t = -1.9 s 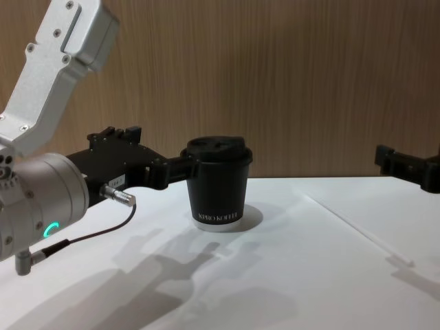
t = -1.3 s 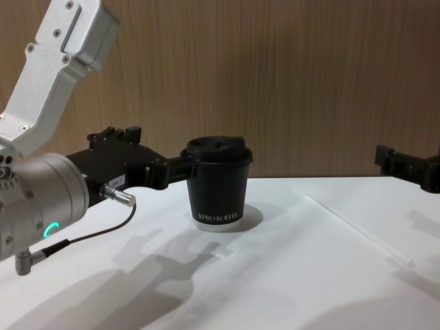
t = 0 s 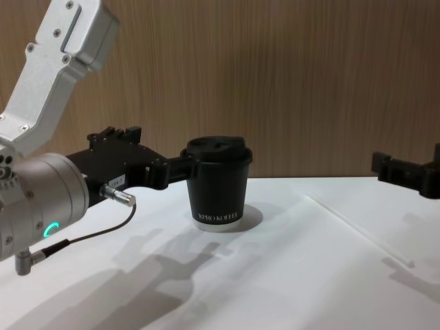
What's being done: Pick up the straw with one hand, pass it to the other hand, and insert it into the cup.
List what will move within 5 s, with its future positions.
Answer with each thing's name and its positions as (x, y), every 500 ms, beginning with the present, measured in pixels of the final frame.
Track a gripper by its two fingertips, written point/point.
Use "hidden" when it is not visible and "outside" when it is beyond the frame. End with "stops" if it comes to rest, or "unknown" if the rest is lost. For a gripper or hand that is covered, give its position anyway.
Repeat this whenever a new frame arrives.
white straw: (358, 229) (358, 229) (358, 229) (358, 229) (358, 229) (358, 231) (358, 232) (358, 224) (357, 213) (356, 193) (352, 136)
right gripper: (378, 162)/(439, 152) (365, 185)/(424, 172) (359, 208)/(415, 194) (359, 230)/(411, 213) (365, 243)/(415, 223) (368, 246)/(414, 228) (378, 243)/(405, 232) (385, 237)/(403, 229) (392, 231)/(403, 225) (397, 215)/(403, 211) (397, 165)/(403, 159)

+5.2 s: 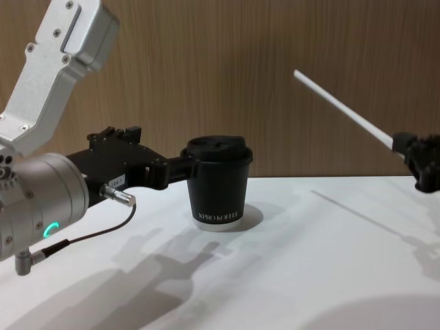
white straw: (351, 113) (338, 54) (336, 17) (337, 5) (339, 3) stops
left gripper: (195, 166)/(136, 133) (195, 166)/(136, 133) (196, 166)/(137, 133) (206, 139)/(147, 113) (229, 75)/(172, 66) (249, 16)/(192, 19) (266, 0)/(206, 0) (289, 0)/(227, 0) (316, 0)/(257, 0) (326, 0)/(268, 0) (322, 0)/(278, 0)
right gripper: (397, 144)/(404, 139) (389, 89)/(396, 81) (382, 50)/(389, 41) (380, 38)/(388, 27) (380, 34)/(387, 23) stops

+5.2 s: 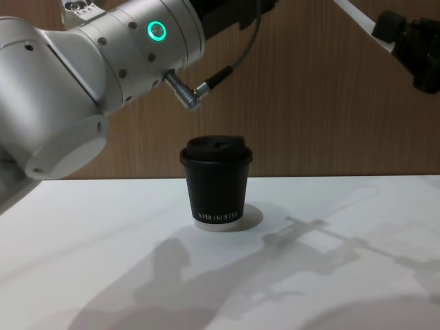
white straw: (340, 1) (340, 1) (339, 1) (341, 6) (340, 21) (313, 36) (278, 37) (244, 24) (217, 18) (200, 23) (194, 32)
left gripper: (320, 0)/(283, 0) (311, 0)/(294, 0) (306, 0)/(299, 0) (306, 0)/(299, 0) (302, 0)/(295, 0) (287, 0)/(280, 0) (266, 0)/(259, 0) (241, 0)/(234, 0) (216, 0)/(209, 0) (200, 0)/(194, 0) (194, 0)/(188, 0)
right gripper: (379, 30)/(387, 19) (379, 30)/(387, 19) (379, 30)/(387, 19) (374, 30)/(388, 18) (363, 31)/(392, 14) (356, 36)/(398, 12) stops

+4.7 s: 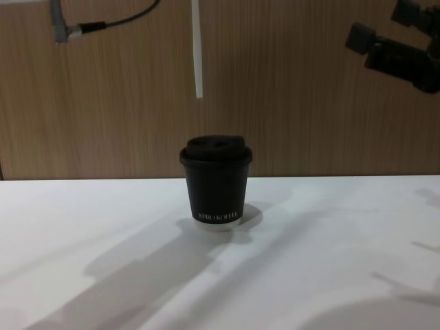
white straw: (196, 26) (192, 35) (189, 44) (187, 52) (189, 57) (192, 61) (196, 64) (199, 68) stops
left gripper: (196, 0)/(190, 0) (193, 0)/(187, 0) (190, 0)/(183, 0) (188, 1)/(181, 1) (191, 4)/(184, 4) (194, 8)/(187, 8) (198, 12)/(192, 12) (203, 16)/(196, 16) stops

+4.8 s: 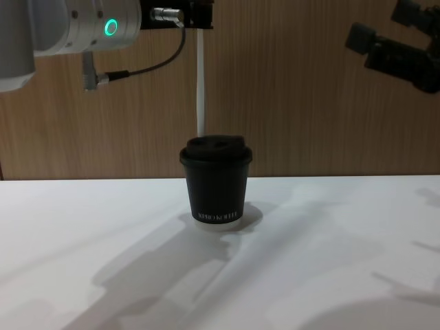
white straw: (200, 67) (199, 67) (198, 69) (199, 73) (201, 78) (203, 85) (201, 99) (198, 114) (197, 124) (200, 128) (202, 130)
left gripper: (205, 15)/(198, 14) (204, 16)/(197, 15) (203, 18)/(196, 17) (204, 24)/(198, 23) (206, 31)/(199, 30) (211, 43)/(203, 41) (227, 45)/(197, 43) (244, 48)/(191, 44) (256, 49)/(191, 45) (261, 49)/(200, 44) (263, 50)/(206, 45)
right gripper: (354, 37)/(400, 11) (354, 37)/(400, 11) (354, 37)/(400, 11) (354, 37)/(400, 11) (354, 37)/(400, 11) (354, 37)/(400, 11) (355, 31)/(401, 11) (356, 25)/(403, 10) (348, 23)/(398, 14) (327, 24)/(386, 25) (312, 26)/(375, 31)

